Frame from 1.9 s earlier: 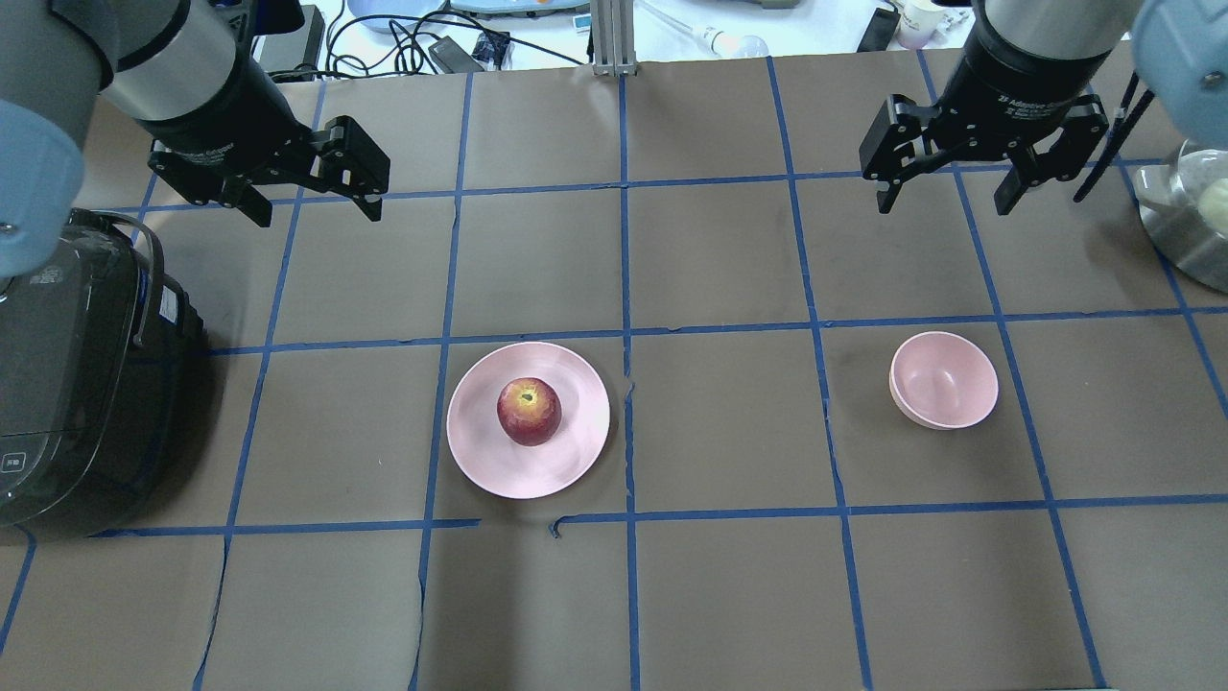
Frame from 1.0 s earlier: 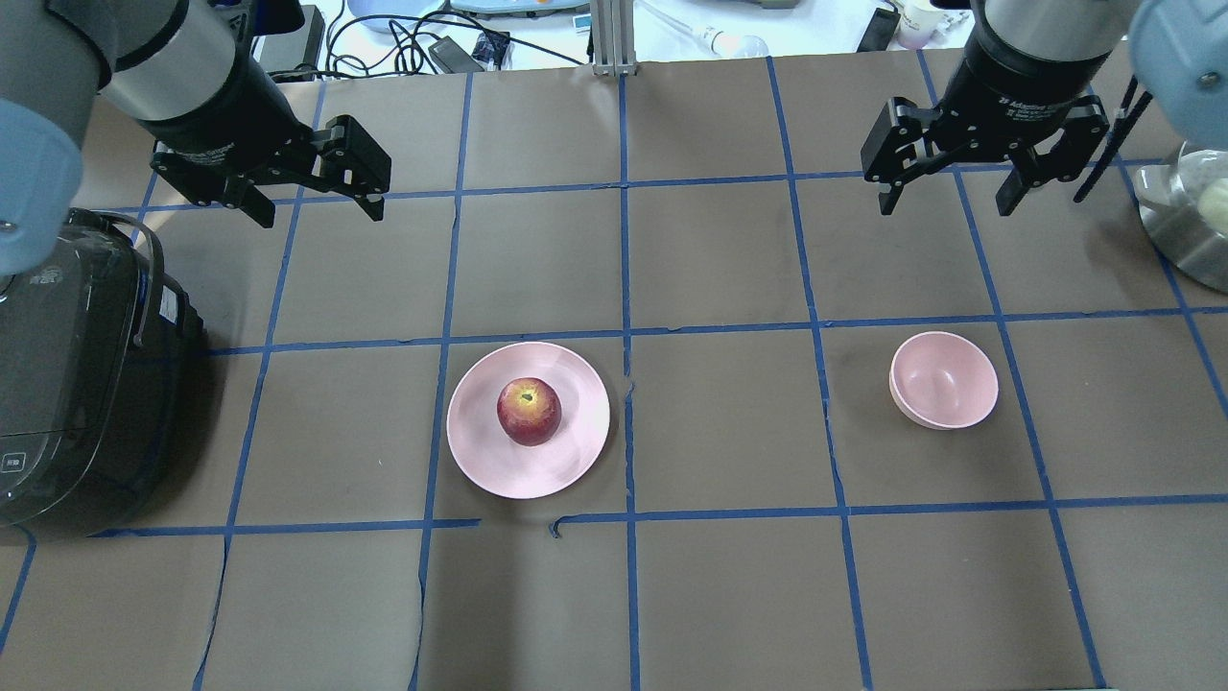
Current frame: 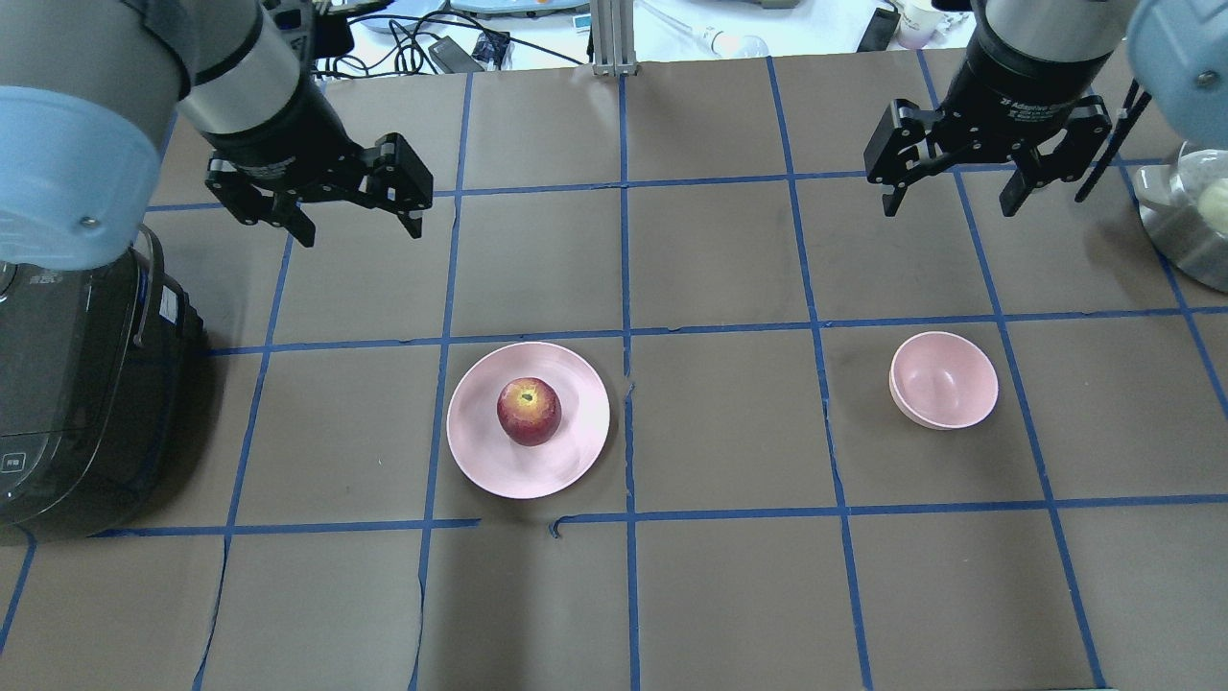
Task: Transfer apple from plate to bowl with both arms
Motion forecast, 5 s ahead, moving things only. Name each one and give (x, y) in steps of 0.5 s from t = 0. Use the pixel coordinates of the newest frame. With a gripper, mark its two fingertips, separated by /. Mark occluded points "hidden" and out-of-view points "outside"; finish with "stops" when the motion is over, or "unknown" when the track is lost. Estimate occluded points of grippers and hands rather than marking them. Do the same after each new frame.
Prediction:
red apple: (528, 411) (528, 411) (528, 411) (528, 411) (528, 411) (532, 412) (534, 380) (535, 346) (535, 329) stops
small pink bowl: (942, 380) (942, 380) (942, 380) (942, 380) (942, 380) (942, 380) (936, 380) (926, 380) (879, 372) (804, 357) (750, 365)
robot's left gripper: (318, 240)/(416, 231) (414, 294)/(504, 287) (475, 347)/(556, 341) (493, 385)/(567, 381) (499, 405)/(569, 402) (503, 411)/(567, 410) (508, 389)/(566, 389) (505, 333)/(568, 333) (505, 323)/(569, 323) stops
robot's right gripper: (892, 208)/(1000, 208) (898, 210)/(1007, 209) (926, 200)/(1034, 201) (999, 226)/(1100, 231) (964, 319)/(1049, 327) (933, 374)/(1010, 381) (931, 389)/(995, 395) (956, 399)/(966, 400) (950, 369)/(955, 369) (862, 359)/(865, 359) (791, 381)/(795, 381)

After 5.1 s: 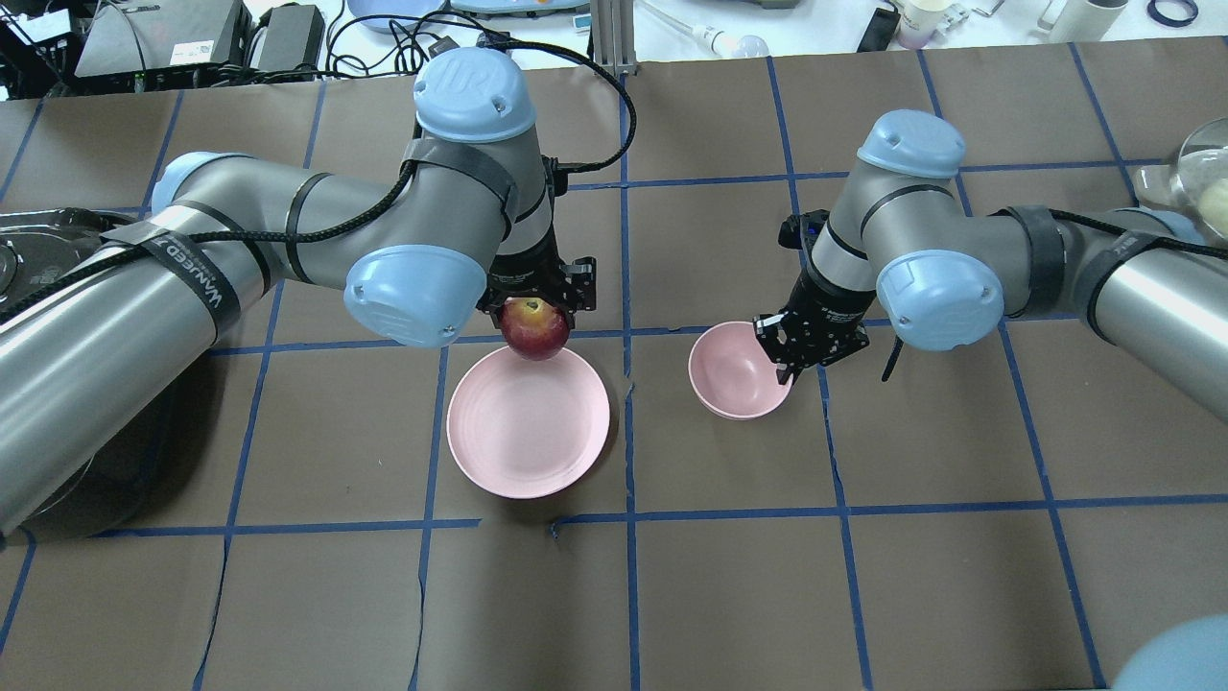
red apple: (535, 326) (542, 328) (549, 330) (631, 337) (719, 345) (723, 369) (721, 382) stops
robot's left gripper: (505, 323)/(569, 322) (509, 325)/(574, 322) (556, 336)/(621, 330) (631, 339)/(695, 327) (689, 348)/(750, 333) (689, 374)/(748, 361) (692, 382)/(751, 370) (694, 382)/(753, 369) (690, 371)/(762, 355) (684, 344)/(764, 327) (666, 346)/(758, 332)
robot's right gripper: (782, 386)/(786, 386) (761, 392)/(774, 392) (802, 313)/(866, 317) (911, 254)/(993, 259) (932, 256)/(1017, 259) (930, 261)/(1016, 265) (930, 255)/(1015, 260) (930, 254)/(1015, 259) (917, 254)/(1000, 263) (919, 239)/(1004, 248) (885, 182)/(977, 183)

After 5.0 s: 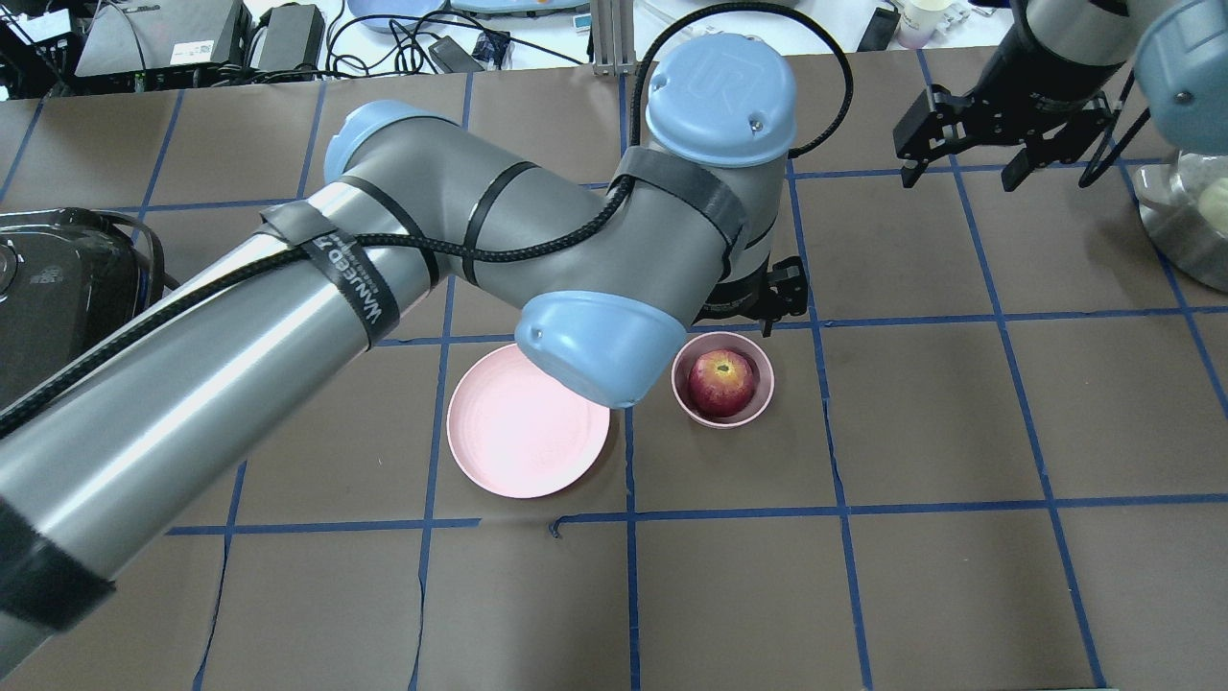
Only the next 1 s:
robot's left gripper: (667, 345)/(758, 331) (567, 317)/(666, 317) (380, 228)/(481, 226)
robot's right gripper: (889, 181)/(981, 183) (862, 191)/(959, 184) (862, 193)/(963, 187)

